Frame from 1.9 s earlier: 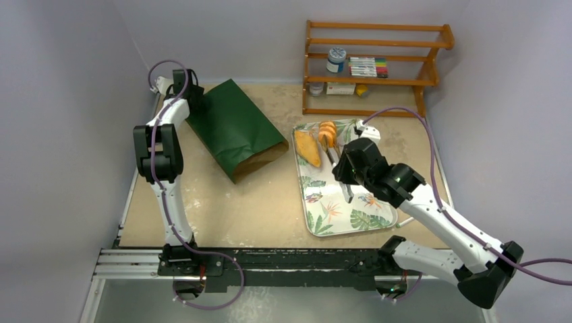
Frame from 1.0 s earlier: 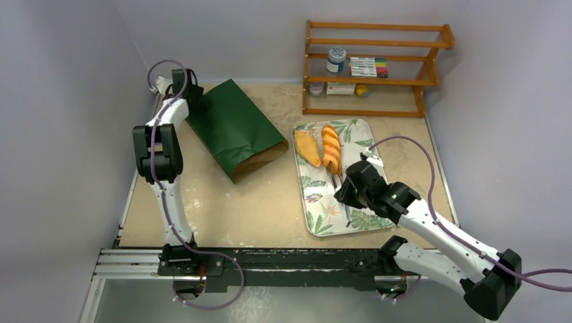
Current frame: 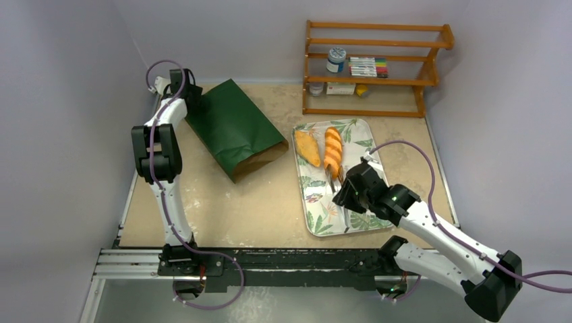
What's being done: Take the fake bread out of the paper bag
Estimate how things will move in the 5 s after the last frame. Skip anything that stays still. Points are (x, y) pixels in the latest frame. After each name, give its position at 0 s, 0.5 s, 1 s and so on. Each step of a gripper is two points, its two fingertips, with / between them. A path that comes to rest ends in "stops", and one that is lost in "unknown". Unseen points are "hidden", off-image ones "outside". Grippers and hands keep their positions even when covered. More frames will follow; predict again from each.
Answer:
robot's right gripper: (335, 199)/(344, 203) (334, 203)/(344, 207) (333, 205)/(343, 209) (333, 207)/(343, 211) (334, 207)/(343, 211) (336, 211)/(344, 215) (332, 213)/(341, 216) (333, 200)/(342, 204) (332, 197)/(343, 202) (335, 203)/(346, 208) (336, 211)/(343, 214)

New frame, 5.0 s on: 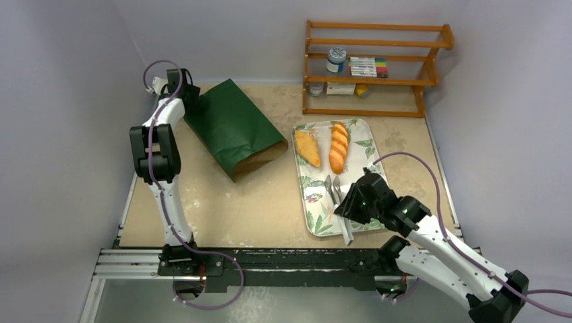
green paper bag: (235, 129) (235, 129) (235, 129) (234, 129) (232, 129) (227, 121) (225, 118) stops
metal tongs: (341, 210) (313, 219) (278, 198) (263, 184) (255, 169) (253, 155) (246, 145) (249, 151) (247, 147) stops
robot's left gripper: (196, 101)/(198, 93) (195, 101)/(197, 94) (191, 103)/(193, 96) (188, 99)/(191, 92) (181, 82)/(185, 74) (189, 93)/(193, 86) stops
robot's right gripper: (336, 212)/(343, 215) (312, 221)/(319, 222) (278, 203)/(285, 203) (263, 183)/(270, 182) (253, 170)/(261, 168) (250, 157)/(257, 155) (243, 148)/(251, 146) (246, 152)/(254, 150) (245, 147)/(252, 145) (242, 146)/(250, 143) (245, 143)/(246, 143)

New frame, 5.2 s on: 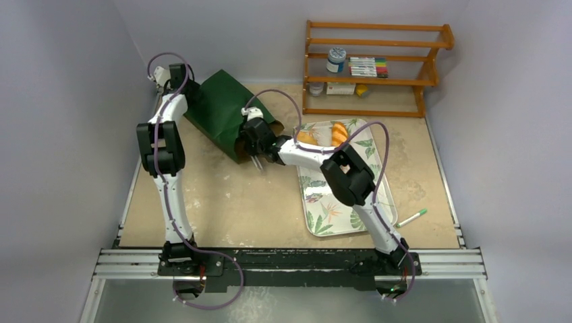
green paper bag: (229, 115) (229, 128) (229, 142) (230, 139) (235, 129) stops
metal tongs: (247, 145) (252, 162) (258, 178) (264, 170) (267, 150) (265, 141) (264, 141) (264, 143) stops
robot's left gripper: (192, 95)/(196, 89) (200, 94)/(203, 88) (211, 99)/(214, 92) (200, 96)/(204, 87) (186, 105)/(190, 95) (207, 121)/(212, 111) (198, 138)/(205, 128) (198, 152)/(205, 142) (203, 152)/(209, 142) (209, 144)/(210, 143) (209, 144)/(209, 144)
robot's right gripper: (249, 146)/(249, 146) (256, 154)/(257, 154) (255, 186)/(256, 186) (266, 171)/(267, 171) (265, 153)/(266, 153) (264, 136)/(265, 135) (264, 141)/(265, 140) stops

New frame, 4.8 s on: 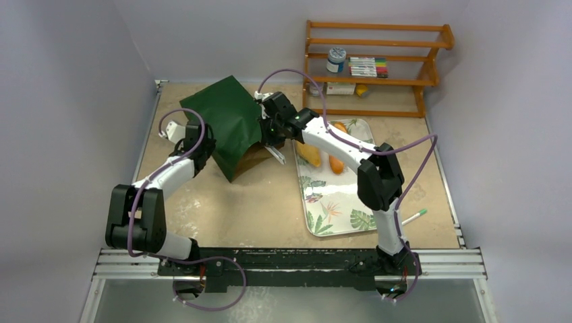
brown-crusted bread slice: hidden hidden hidden hidden hidden hidden hidden (285, 140) (317, 132) (351, 121) (365, 121)
metal tongs: (264, 144) (269, 153) (275, 161) (279, 163) (282, 164) (291, 169) (301, 175) (311, 182) (331, 175) (350, 163) (358, 158)
robot's right gripper: (264, 143)/(265, 143) (270, 154)/(271, 154) (274, 160)/(275, 159) (281, 165)/(282, 165) (285, 169)/(286, 169) (293, 174)/(294, 174) (296, 179)/(297, 179) (311, 183)/(312, 183) (329, 179)/(330, 180) (350, 162)/(351, 163) (358, 160)/(359, 161)

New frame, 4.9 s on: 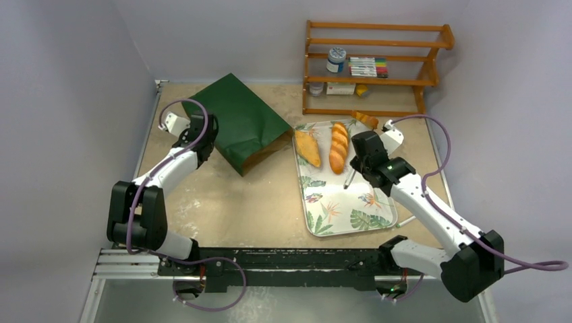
brown-crusted bread slice: (366, 120) (361, 130) (362, 133) stops
metal tongs: (358, 157) (357, 167) (355, 171) (352, 175) (352, 177) (347, 183) (345, 188) (331, 191) (315, 193) (288, 188) (276, 180)
robot's right gripper: (358, 159)/(359, 160) (355, 169)/(356, 170) (352, 174)/(354, 175) (349, 177)/(354, 180) (347, 179)/(353, 183) (343, 183)/(349, 187) (340, 190)/(346, 193) (328, 190)/(333, 192) (312, 195)/(317, 196) (288, 191)/(294, 191) (272, 181)/(278, 181)

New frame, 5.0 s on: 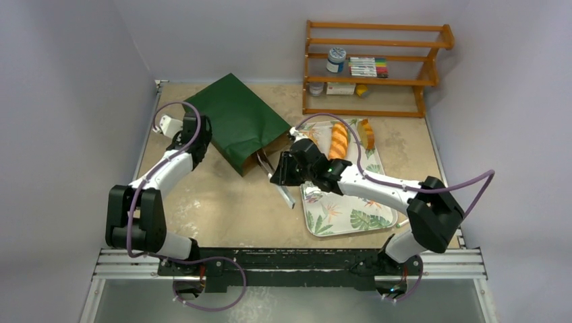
metal tongs: (275, 179) (271, 174) (272, 174) (272, 173) (273, 170) (273, 170) (273, 169) (268, 162) (266, 159) (266, 157) (261, 149)
robot's right gripper: (272, 180)/(278, 180) (270, 174)/(275, 175) (271, 173)/(276, 174) (274, 173)/(279, 175) (273, 170)/(278, 172) (274, 170)/(278, 173) (274, 169)/(278, 173) (269, 162)/(274, 166) (267, 158)/(271, 163) (267, 159)/(271, 163) (260, 150)/(264, 155)

